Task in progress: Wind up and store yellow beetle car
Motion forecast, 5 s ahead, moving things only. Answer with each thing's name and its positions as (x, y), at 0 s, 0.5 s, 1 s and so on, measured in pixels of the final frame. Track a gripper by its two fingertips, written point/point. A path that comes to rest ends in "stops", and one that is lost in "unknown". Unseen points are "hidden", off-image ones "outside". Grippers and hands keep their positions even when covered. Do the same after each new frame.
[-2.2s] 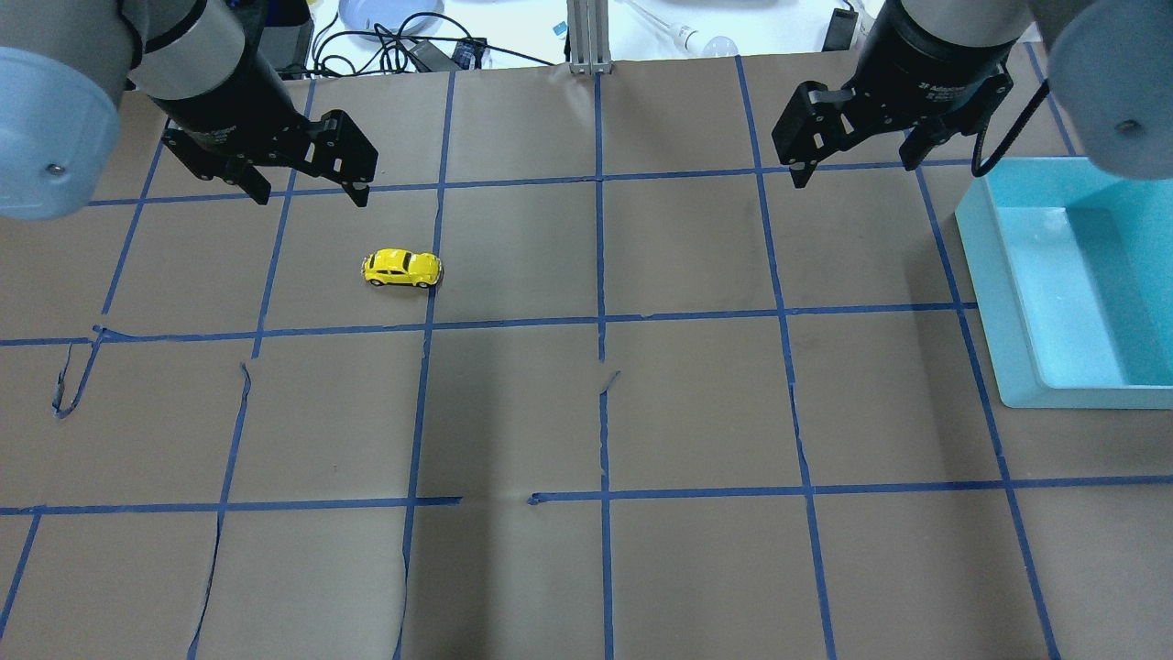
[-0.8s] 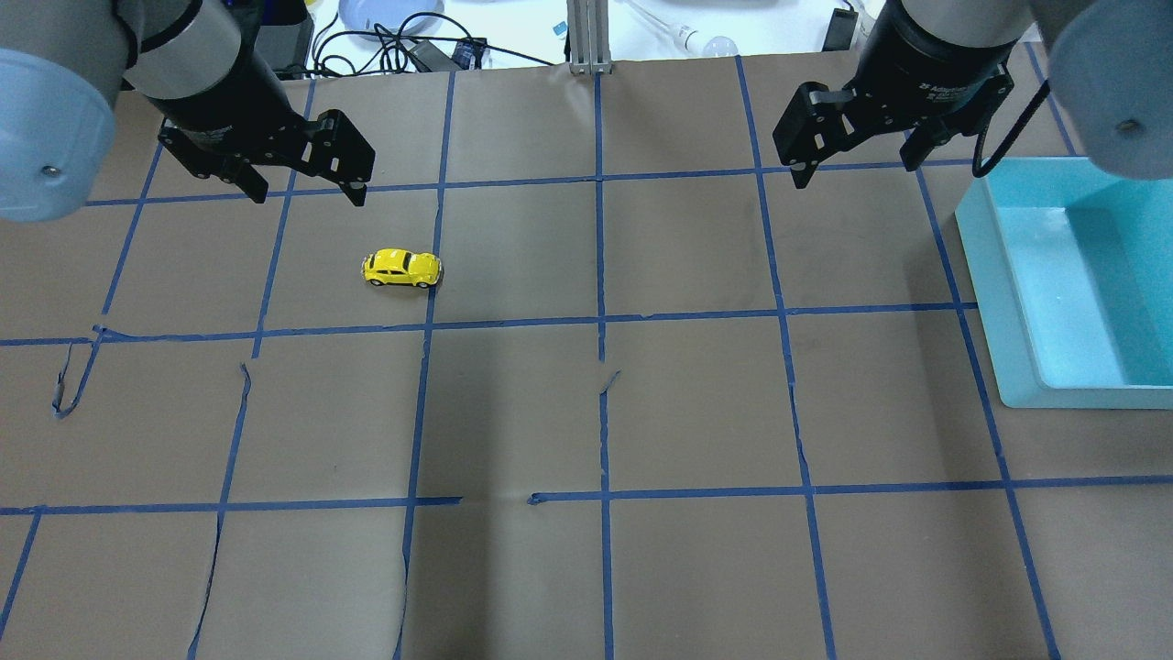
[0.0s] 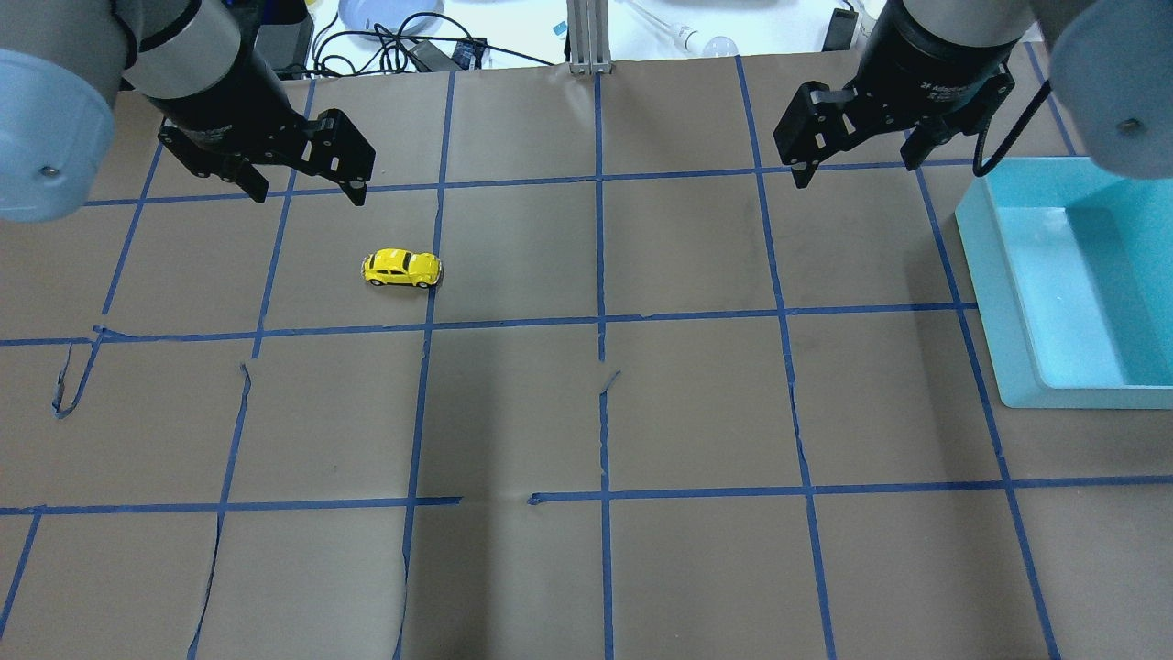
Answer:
robot's left gripper: (269, 195)/(359, 197) (268, 195)/(358, 196) (268, 195)/(358, 196) (268, 195)/(358, 197) (268, 195)/(358, 197) (267, 195)/(358, 197) (267, 195)/(357, 197) (267, 195)/(357, 197) (267, 195)/(357, 197) (269, 193)/(357, 198) (305, 203)/(380, 218)

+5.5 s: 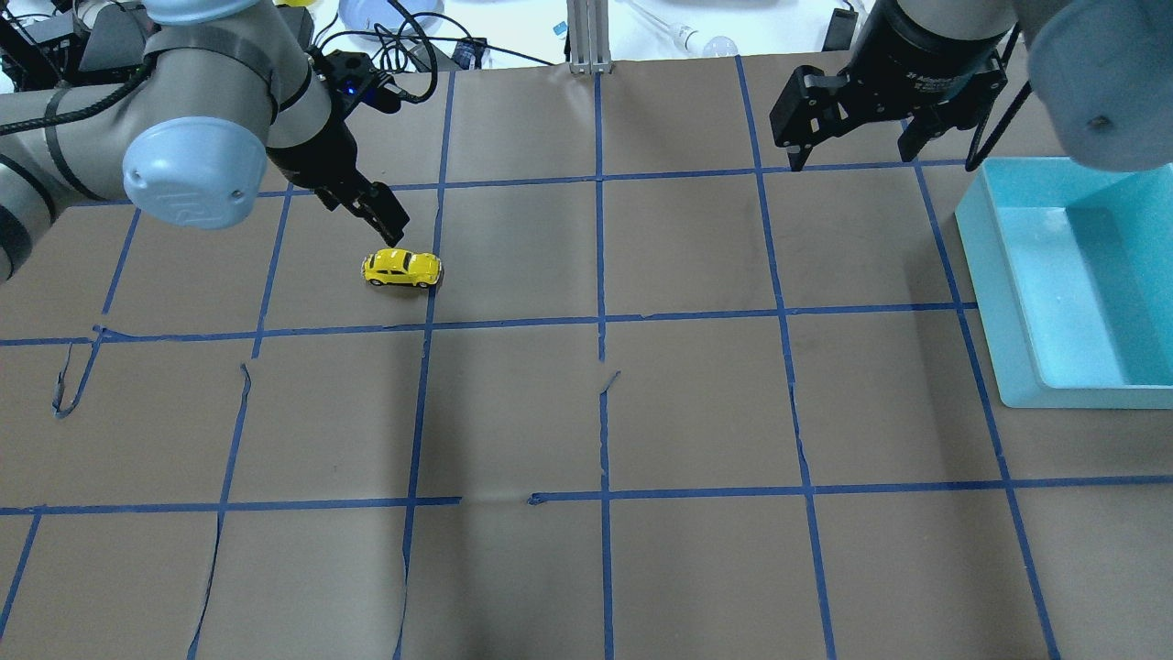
yellow beetle toy car: (401, 268) (401, 268) (401, 268) (401, 268) (401, 268) (401, 268) (401, 269) (396, 275) (369, 275) (326, 275) (315, 278)
robot's left gripper: (341, 207)/(395, 240) (370, 211)/(398, 258) (379, 221)/(390, 271) (370, 232)/(374, 281) (392, 229)/(387, 281) (411, 246)/(399, 296) (409, 251)/(400, 298) (405, 256)/(400, 288) (367, 263)/(364, 287) (333, 263)/(328, 288) (296, 270)/(292, 294)

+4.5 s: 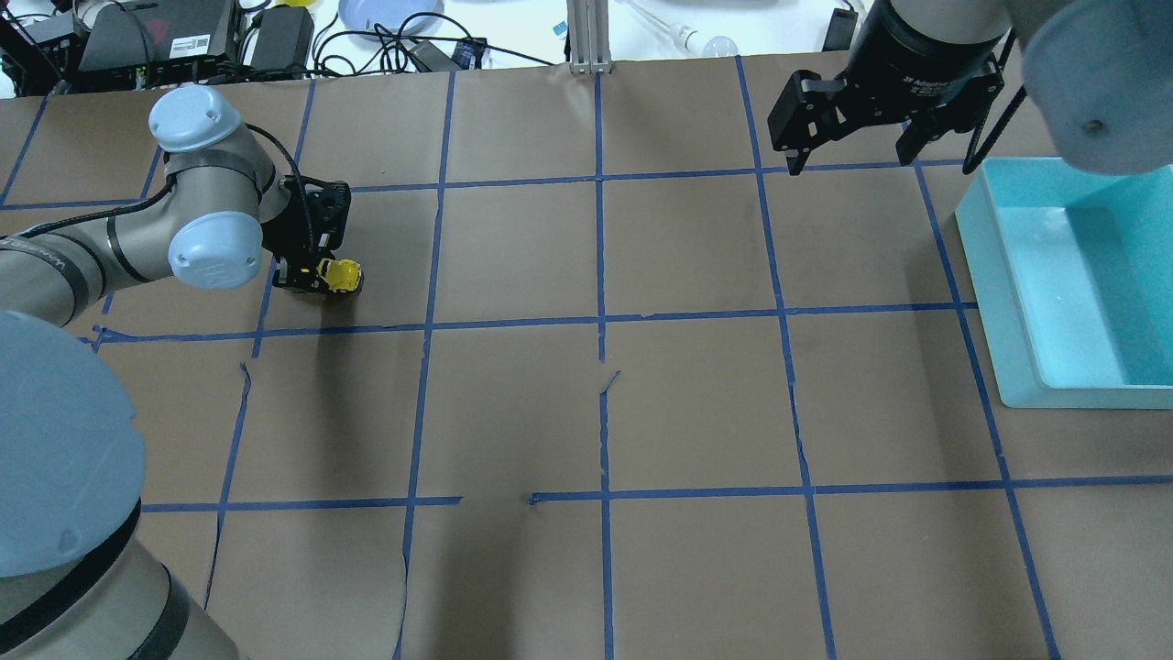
yellow beetle toy car: (323, 275) (314, 278) (323, 280) (550, 270) (797, 254) (898, 243) stops
robot's left gripper: (330, 264)/(325, 288) (295, 270)/(290, 294) (285, 251)/(277, 302) (288, 243)/(281, 296) (319, 225)/(320, 279) (328, 189)/(349, 243) (295, 181)/(349, 222) (280, 202)/(367, 207) (286, 203)/(379, 204) (274, 192)/(368, 192) (271, 190)/(366, 190)
robot's right gripper: (796, 165)/(897, 155) (796, 165)/(897, 156) (795, 168)/(896, 158) (798, 167)/(899, 158) (799, 169)/(900, 160) (798, 174)/(897, 164) (801, 174)/(889, 152) (864, 197)/(909, 147) (901, 221)/(904, 165) (915, 238)/(906, 183) (911, 256)/(901, 206)

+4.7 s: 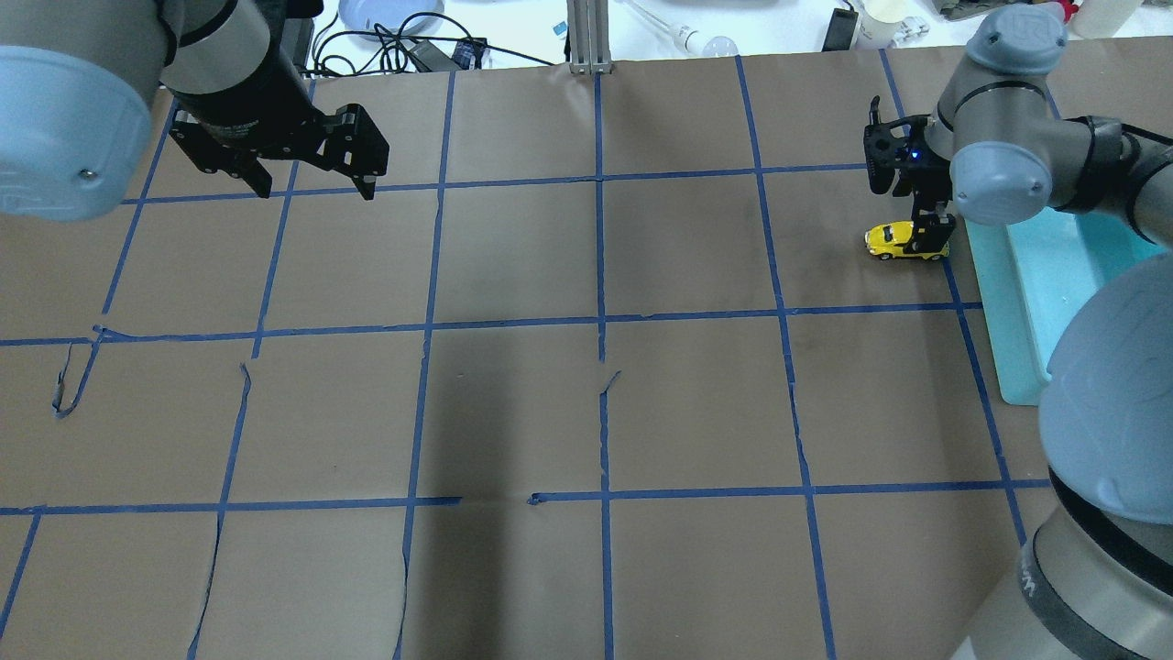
yellow beetle toy car: (905, 240) (906, 240) (910, 237) (948, 215) (1011, 206) (1107, 247) (1080, 275) (1065, 293) stops
robot's right gripper: (913, 246)/(903, 193) (911, 256)/(901, 210) (907, 241)/(901, 217) (927, 208)/(921, 181) (1038, 216)/(1030, 187) (1124, 253)/(1111, 224) (1091, 281)/(1078, 255) (1092, 288)/(1074, 251) (1124, 237)/(1105, 171) (1057, 179)/(1068, 109) (872, 167)/(935, 110)

